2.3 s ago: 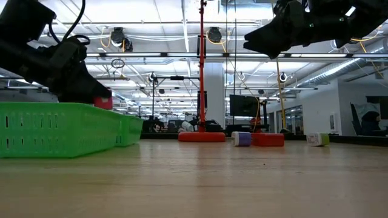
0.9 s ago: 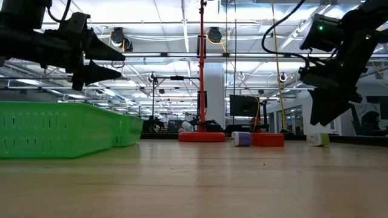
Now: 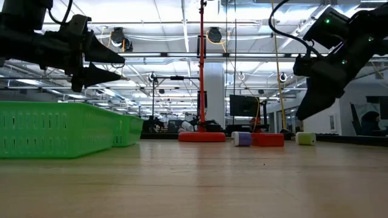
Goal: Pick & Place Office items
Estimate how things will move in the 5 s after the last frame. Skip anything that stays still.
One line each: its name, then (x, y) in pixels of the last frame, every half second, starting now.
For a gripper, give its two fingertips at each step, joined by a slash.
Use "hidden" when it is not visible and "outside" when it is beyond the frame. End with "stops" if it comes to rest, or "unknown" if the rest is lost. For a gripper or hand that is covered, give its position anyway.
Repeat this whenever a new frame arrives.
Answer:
small yellow-green and white container: (306, 139) (306, 139) (306, 139) (304, 139) (300, 137) (282, 125) (248, 84) (245, 66) (242, 48) (238, 32) (221, 35)
robot's left gripper: (121, 76)/(125, 61) (120, 80)/(125, 64) (120, 83)/(124, 67) (118, 86)/(124, 70) (118, 86)/(124, 70) (118, 87)/(123, 70) (118, 71)/(126, 55) (120, 68)/(128, 52) (128, 57)/(131, 39) (148, 48)/(151, 32) (180, 52)/(185, 36)
robot's right gripper: (300, 112)/(302, 116) (308, 129)/(311, 127) (310, 139)/(315, 137) (309, 138)/(311, 137) (306, 137)/(308, 136) (287, 127)/(289, 127) (248, 80)/(249, 83) (243, 51)/(242, 56) (243, 40)/(241, 45) (239, 35)/(236, 41) (220, 38)/(217, 44)

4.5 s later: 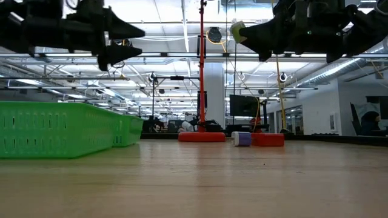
small yellow-green and white container: (239, 32) (222, 35) (211, 33) (210, 24) (210, 21) (210, 18) (210, 20) (210, 18) (210, 18) (210, 18) (200, 12)
robot's left gripper: (145, 49)/(148, 32) (178, 51)/(183, 36) (201, 42)/(206, 26) (212, 22)/(216, 4) (213, 19)/outside (213, 18)/(217, 1) (214, 16)/(216, 6) (213, 18)/(217, 3) (214, 16)/(216, 5) (213, 18)/(215, 9) (207, 5)/outside
robot's right gripper: (240, 34)/(237, 40) (221, 38)/(218, 44) (213, 31)/(209, 38) (212, 24)/(208, 31) (212, 20)/(208, 27) (213, 20)/(208, 28) (212, 22)/(208, 29) (213, 19)/(208, 26) (213, 19)/(209, 26) (213, 19)/(209, 26) (212, 26)/(207, 37)

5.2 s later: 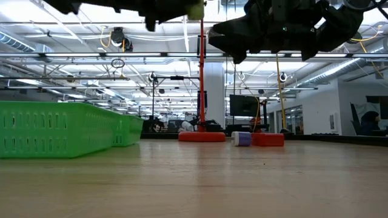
small yellow-green and white container: (195, 9) (147, 58) (118, 101) (117, 103) (116, 104) hidden hidden hidden hidden hidden hidden
robot's left gripper: (195, 9)/(197, 1) (150, 57)/(150, 53) (123, 98)/(124, 95) (122, 102)/(123, 98) (122, 103)/(124, 97) (125, 97)/(127, 90) (132, 78)/(133, 67) stops
robot's right gripper: (215, 29)/(210, 41) (225, 29)/(221, 40) (224, 31)/(221, 41) (224, 31)/(221, 41) (224, 31)/(221, 41) (225, 33)/(221, 43) (236, 80)/(234, 83) (251, 123)/(254, 121) (261, 141)/(263, 138) (262, 141)/(262, 140) (258, 139)/(258, 138)

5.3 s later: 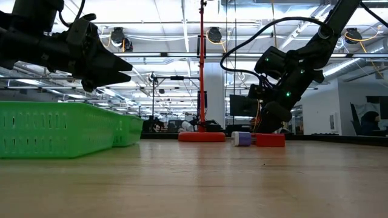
red plug adapter: (266, 139) (266, 139) (266, 139) (258, 131) (243, 110) (234, 88) (224, 76) (215, 67) (215, 68) (215, 64) (214, 59)
robot's left gripper: (131, 78)/(133, 68) (131, 78)/(133, 68) (131, 78)/(133, 68) (131, 79)/(133, 69) (131, 79)/(133, 69) (132, 74)/(135, 61) (142, 65)/(146, 48) (147, 64)/(153, 48) (180, 65)/(188, 49) (202, 65)/(211, 50) (207, 58)/(216, 40)
robot's right gripper: (257, 138)/(258, 137) (259, 139)/(259, 138) (259, 139)/(259, 138) (257, 135)/(257, 134) (250, 109)/(249, 110) (240, 88)/(238, 89) (234, 82)/(231, 79) (221, 73)/(220, 67) (221, 74)/(220, 67) (220, 68)/(219, 61) (219, 65)/(218, 59)

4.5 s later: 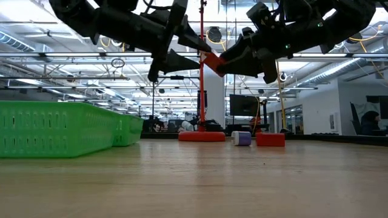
red plug adapter: (215, 64) (214, 59) (210, 58) (205, 59) (206, 61) (206, 63) (206, 62) (206, 62) (206, 62) (197, 56) (165, 54)
robot's left gripper: (202, 65)/(211, 50) (207, 58)/(216, 40) (205, 58)/(215, 42) (203, 64)/(213, 49) (200, 70)/(211, 56) (198, 75)/(208, 62) (200, 72)/(210, 60) (201, 71)/(211, 59) (204, 68)/(209, 60) (198, 59)/(204, 53) (167, 54)/(172, 49)
robot's right gripper: (220, 68)/(219, 61) (219, 65)/(218, 59) (214, 63)/(214, 57) (208, 64)/(209, 55) (210, 65)/(211, 56) (210, 65)/(211, 56) (209, 64)/(210, 55) (209, 64)/(210, 55) (209, 64)/(210, 55) (209, 61)/(212, 56) (226, 40)/(229, 41)

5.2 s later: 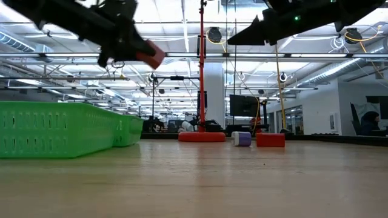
red plug adapter: (150, 54) (121, 57) (110, 88) (106, 105) (107, 110) hidden hidden hidden hidden hidden hidden
robot's left gripper: (149, 58)/(154, 53) (121, 61)/(123, 55) (110, 92)/(113, 86) (105, 114)/(110, 108) (108, 111)/(114, 104) (110, 109)/(117, 99) (115, 102)/(120, 90) (124, 70)/(126, 58) (117, 46)/(118, 36) (106, 45)/(107, 36) (105, 48)/(107, 38)
robot's right gripper: (230, 43)/(234, 45) (234, 52)/(236, 58) (236, 59)/(239, 64) (236, 55)/(238, 62) (236, 56)/(238, 62) (236, 56)/(238, 62) (236, 56)/(238, 62) (244, 73)/(243, 79) (264, 96)/(260, 102) (281, 112)/(278, 117) (278, 115)/(276, 117)

